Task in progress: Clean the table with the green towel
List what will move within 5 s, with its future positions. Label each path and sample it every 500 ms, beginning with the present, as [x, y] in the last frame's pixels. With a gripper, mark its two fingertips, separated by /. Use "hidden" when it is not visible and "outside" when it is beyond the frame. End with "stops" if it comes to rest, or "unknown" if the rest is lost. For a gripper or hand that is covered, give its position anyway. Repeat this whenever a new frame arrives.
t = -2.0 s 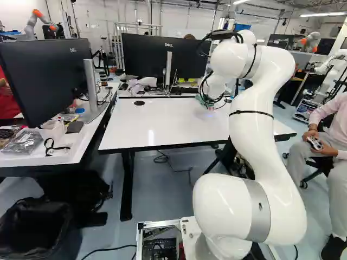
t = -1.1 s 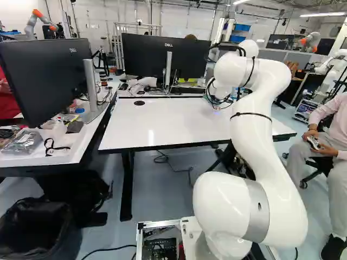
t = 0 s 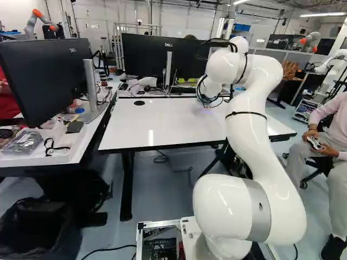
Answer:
green towel: [205, 97] [200, 98] [198, 99] [200, 100] [204, 100] [208, 99] [209, 97] [206, 97] [202, 97] [199, 98] [198, 100]
robot's right gripper: [204, 98]/[206, 99] [199, 99]/[201, 99] [195, 101]/[197, 101] [199, 102]/[201, 103] [204, 102]/[206, 102] [209, 101]/[211, 101] [211, 99]/[213, 99] [206, 98]/[208, 98] [200, 98]/[202, 98] [197, 99]/[199, 100] [197, 102]/[199, 102]

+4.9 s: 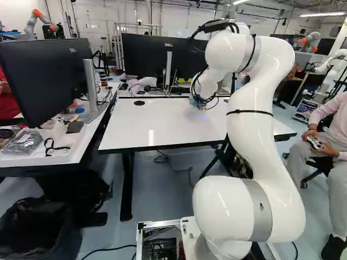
green towel: [198, 100] [198, 101] [200, 103] [204, 104] [209, 106] [211, 107] [211, 107] [208, 103] [202, 98] [195, 96] [187, 96]
robot's right gripper: [197, 101]/[199, 102] [199, 104]/[201, 104] [200, 102]/[202, 103] [204, 102]/[206, 102] [209, 104]/[212, 105] [212, 106]/[215, 106] [212, 106]/[215, 106] [209, 102]/[211, 102] [203, 96]/[205, 96] [196, 94]/[198, 95] [188, 94]/[191, 94]

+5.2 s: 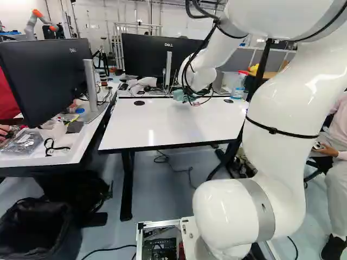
green towel: [184, 95] [177, 95] [170, 95] [162, 95] [154, 95] [146, 95] [139, 97] [137, 103] [134, 109] stops
robot's right gripper: [185, 94]/[188, 94] [178, 94]/[180, 94] [170, 93]/[173, 94] [163, 93]/[165, 93] [155, 93]/[158, 93] [147, 93]/[150, 93] [139, 93]/[142, 93] [133, 93]/[135, 93] [126, 93]/[142, 91] [126, 93]/[147, 91] [134, 94]/[155, 92]

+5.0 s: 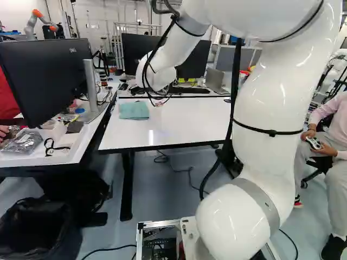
robot's right gripper: [134, 94]/[155, 92] [143, 94]/[163, 93] [151, 94]/[171, 93] [159, 94]/[178, 94] [166, 94]/[186, 94] [167, 94]/[187, 95] [169, 97]/[189, 97] [171, 101]/[192, 101] [174, 108]/[196, 108] [177, 114]/[199, 114] [178, 118]/[201, 118]

